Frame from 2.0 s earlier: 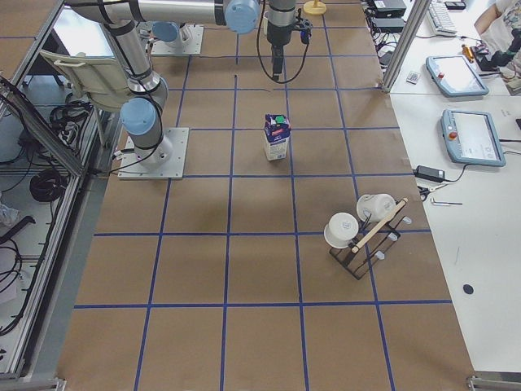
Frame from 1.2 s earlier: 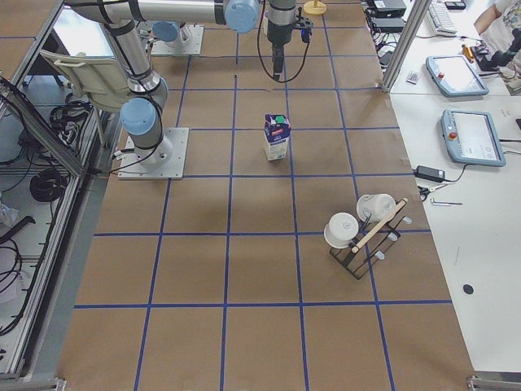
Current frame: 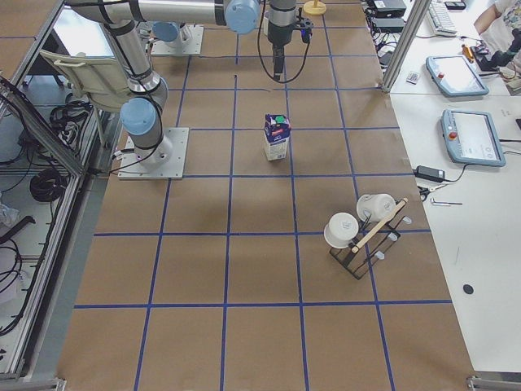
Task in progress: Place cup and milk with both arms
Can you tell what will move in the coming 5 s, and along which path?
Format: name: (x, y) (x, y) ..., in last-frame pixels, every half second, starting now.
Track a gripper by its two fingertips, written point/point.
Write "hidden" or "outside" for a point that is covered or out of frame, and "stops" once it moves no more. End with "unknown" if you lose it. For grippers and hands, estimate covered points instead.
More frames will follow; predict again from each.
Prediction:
left gripper: (277, 81)/(278, 76) (277, 81)/(278, 76) (277, 81)/(278, 76) (277, 81)/(278, 76) (277, 81)/(278, 76) (277, 81)/(278, 76) (277, 81)/(278, 77) (277, 81)/(278, 77) (278, 83)/(278, 78) (283, 89)/(282, 83) (291, 101)/(287, 92)

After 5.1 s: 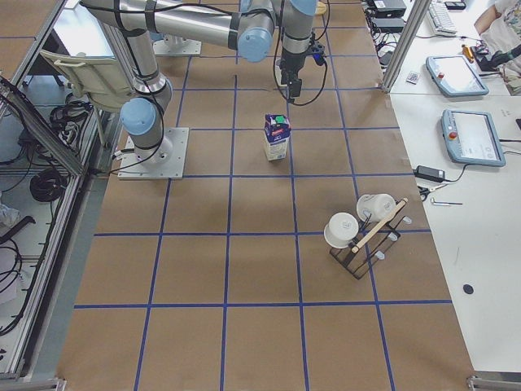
blue and white milk carton: (277, 137) (277, 137) (277, 137) (277, 137) (277, 137) (277, 137) (280, 127) (286, 109) (291, 94) (292, 91) (292, 89)
left gripper: (292, 103)/(288, 94) (291, 114)/(286, 104) (290, 124)/(284, 114) (287, 129)/(280, 118) (285, 129)/(280, 120) (284, 128)/(280, 121) (286, 117)/(283, 111) (290, 97)/(289, 92) (294, 81)/(293, 76) (295, 78)/(294, 74) (295, 76)/(295, 71)
right gripper: outside outside (291, 64)/(291, 56) (290, 35)/(290, 29) outside outside outside outside outside outside outside

